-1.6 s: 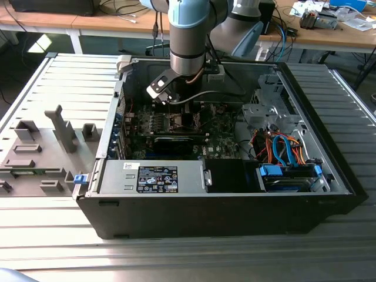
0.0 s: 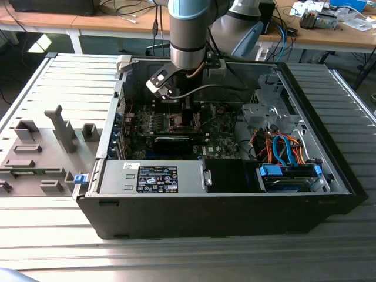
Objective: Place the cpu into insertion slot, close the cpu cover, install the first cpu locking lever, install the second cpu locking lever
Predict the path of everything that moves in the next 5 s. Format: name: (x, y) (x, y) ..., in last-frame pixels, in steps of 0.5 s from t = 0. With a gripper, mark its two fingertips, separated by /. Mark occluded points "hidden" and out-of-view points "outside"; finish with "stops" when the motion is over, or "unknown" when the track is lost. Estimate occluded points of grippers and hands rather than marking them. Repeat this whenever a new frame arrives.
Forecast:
gripper: (187, 125)/(186, 114) (186, 124)/(186, 117) (186, 125)/(186, 118) (186, 125)/(186, 117) (186, 121)/(186, 121) (186, 122)/(186, 122) (186, 123)/(186, 123) (186, 125)/(186, 124) (186, 123)/(186, 123) (186, 117)/(186, 117) (188, 117)/(188, 117)

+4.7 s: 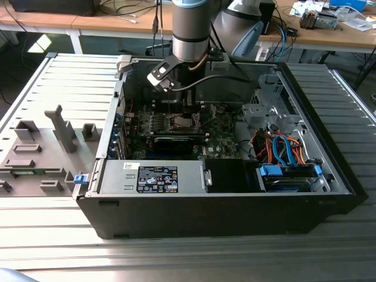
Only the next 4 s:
gripper: (187, 117)/(187, 117) (188, 117)/(188, 117) (188, 117)/(188, 116) (189, 115)/(189, 114) (189, 113)/(189, 113) (189, 112)/(189, 112) (189, 111)/(189, 111) (189, 108)/(189, 108) (189, 106)/(189, 106)

